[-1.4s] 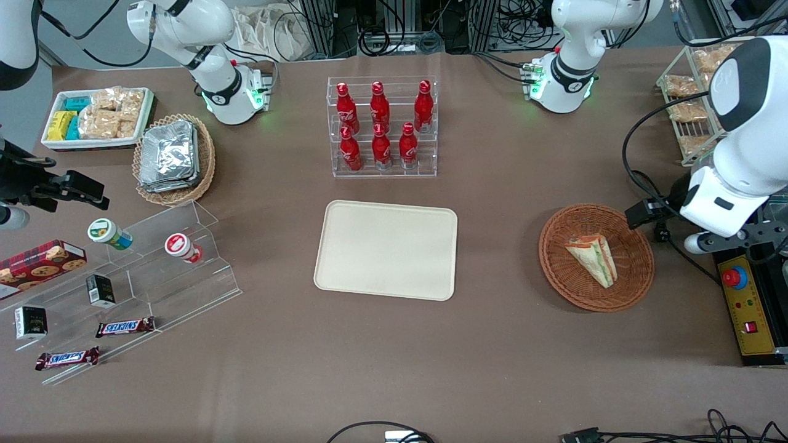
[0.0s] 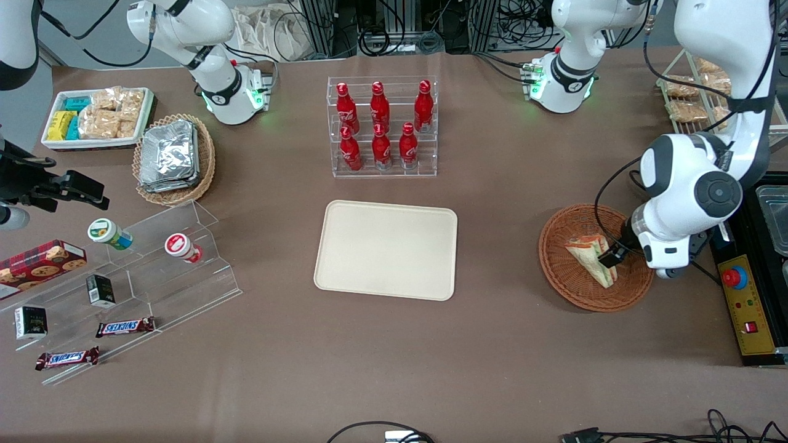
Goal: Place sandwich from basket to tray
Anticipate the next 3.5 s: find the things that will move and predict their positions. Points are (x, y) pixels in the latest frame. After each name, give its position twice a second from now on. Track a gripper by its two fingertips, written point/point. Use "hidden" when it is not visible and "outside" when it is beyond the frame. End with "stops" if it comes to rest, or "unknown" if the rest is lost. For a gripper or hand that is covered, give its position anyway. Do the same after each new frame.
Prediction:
right gripper: (619, 249)/(619, 266) (607, 250)/(604, 267) (604, 254)/(599, 269) (604, 252)/(598, 267) (542, 249)/(537, 264) (475, 245)/(471, 260) (420, 244)/(417, 259) (435, 254)/(432, 268)

